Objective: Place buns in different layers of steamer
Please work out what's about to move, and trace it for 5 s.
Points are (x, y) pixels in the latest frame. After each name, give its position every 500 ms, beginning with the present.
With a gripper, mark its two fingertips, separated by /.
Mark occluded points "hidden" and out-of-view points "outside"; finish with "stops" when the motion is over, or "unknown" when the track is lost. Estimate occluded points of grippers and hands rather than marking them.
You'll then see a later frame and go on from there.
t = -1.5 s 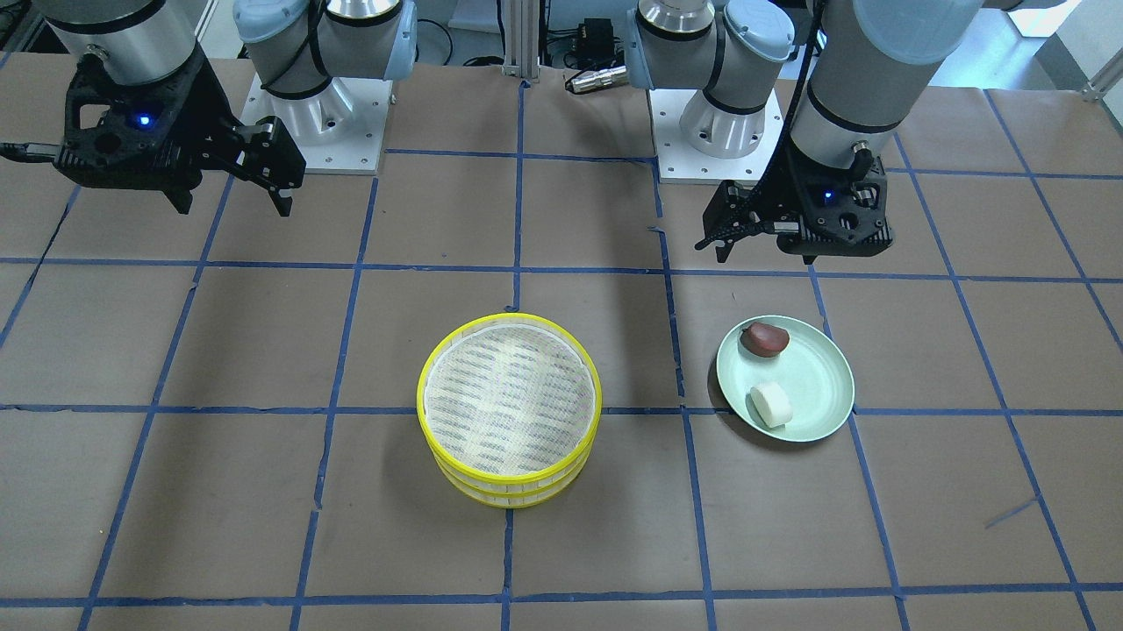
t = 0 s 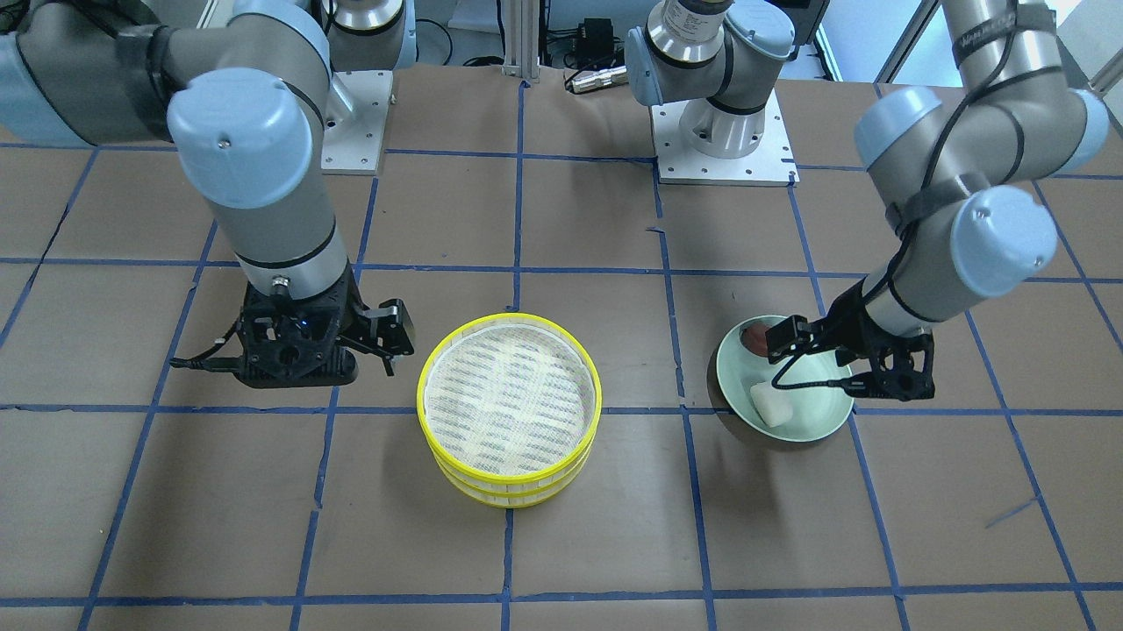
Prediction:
yellow-rimmed steamer layer: (509, 405) (509, 405) (509, 405) (500, 403) (489, 400) (478, 397) (382, 402) (285, 400) (271, 396) stops
white bun: (770, 405) (766, 402) (762, 399) hidden hidden hidden hidden hidden hidden hidden (512, 456)
brown bun: (765, 338) (754, 338) (743, 338) stops
robot's left gripper: (834, 359)/(772, 357) (809, 411)/(753, 415) (796, 419)/(762, 422) (798, 417)/(767, 419) (790, 408)/(755, 410) (784, 402)/(753, 403) (778, 401)/(770, 402) (768, 393)/(764, 393) (633, 377)/(630, 377) (517, 389)/(514, 389) (539, 405)/(486, 399)
robot's right gripper: (387, 367)/(303, 371) (440, 399)/(365, 398) (440, 405)/(392, 403) (426, 402)/(412, 402) (422, 399)/(415, 399) (405, 393)/(398, 393) (275, 397)/(267, 397) (185, 392)/(176, 392) (158, 385)/(149, 385) stops

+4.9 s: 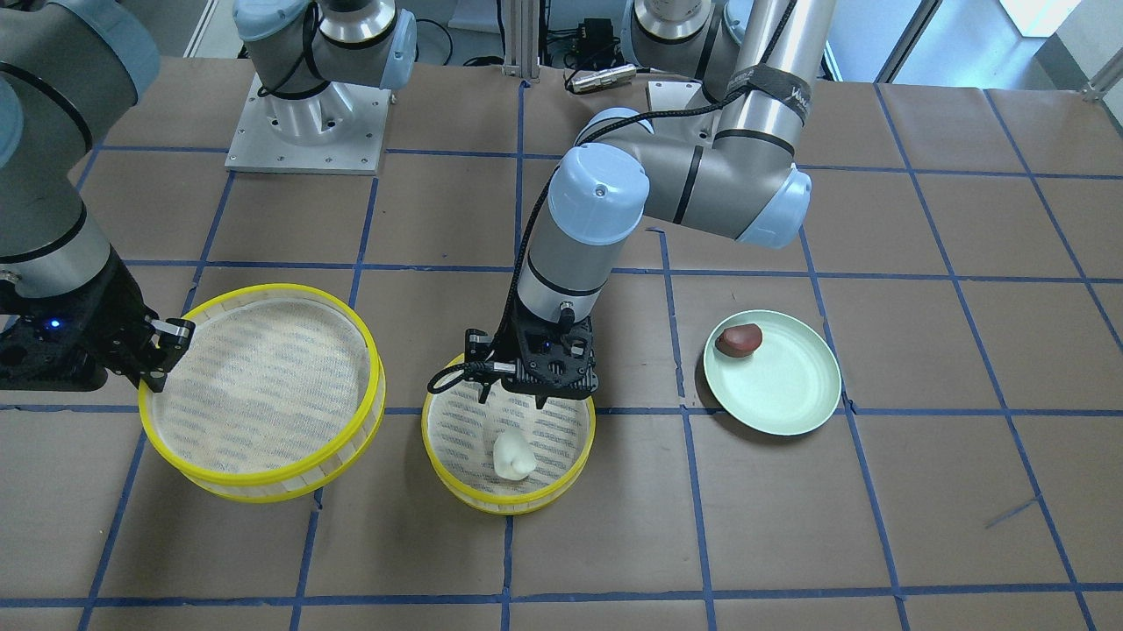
yellow-rimmed steamer layer: (261, 393) (337, 392) (412, 391) (488, 391) (497, 399) (505, 406) stops
brown bun: (741, 338) (741, 338) (741, 338) (741, 338) (741, 338) (741, 338) (741, 340) (744, 345) (750, 355) (688, 370) (625, 386)
robot's left gripper: (532, 404)/(487, 399) (624, 425)/(554, 414) (752, 394)/(685, 389) (799, 358)/(737, 361) (793, 349)/(733, 352) (784, 350)/(725, 352) (776, 342)/(719, 344) (762, 339)/(723, 340) (758, 351)/(747, 351) (787, 347)/(776, 347) (712, 328)/(703, 326)
robot's right gripper: (159, 384)/(150, 384) (177, 383)/(168, 382) (283, 378)/(275, 377) (397, 376)/(390, 376) (420, 385)/(413, 385) (419, 393)/(412, 392) (422, 396)/(415, 395) (422, 393)/(414, 392) (429, 397)/(395, 392) (357, 389)/(284, 382) (281, 315)/(192, 310)

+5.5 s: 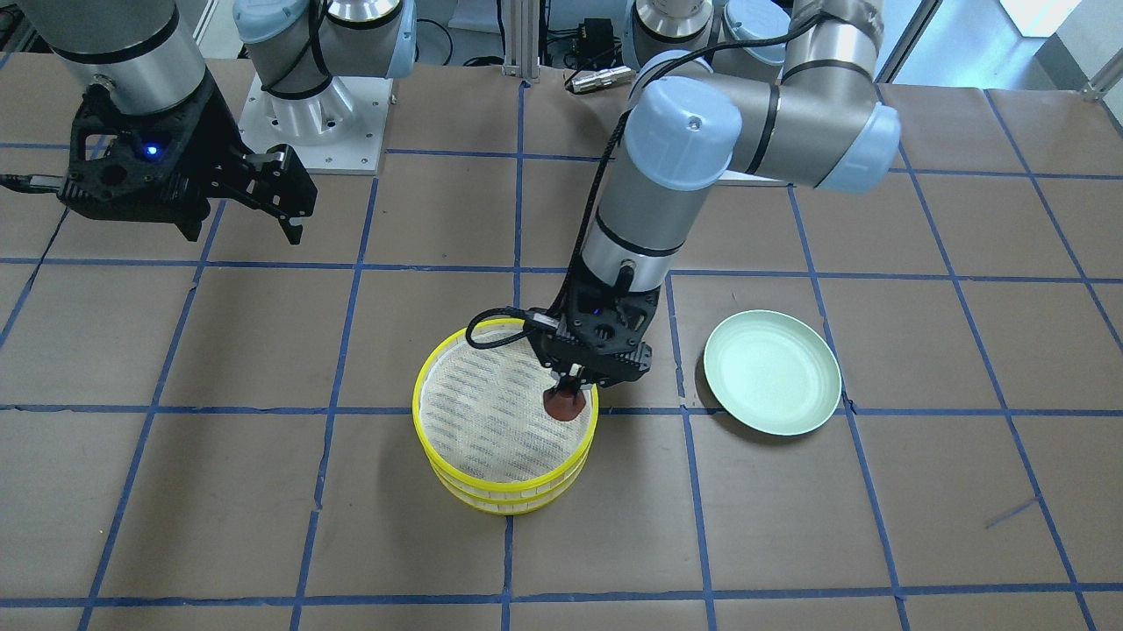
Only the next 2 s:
brown bun: (563, 401) (512, 414) (488, 415) (467, 415) (446, 415)
robot's left gripper: (569, 397)/(561, 395) (543, 425)/(507, 411) (564, 426)/(490, 398) (624, 398)/(546, 370) (798, 311)/(716, 299)
robot's right gripper: (295, 239)/(203, 235) (296, 233)/(204, 231) (285, 230)/(191, 228) (274, 228)/(178, 223) (264, 222)/(166, 216)

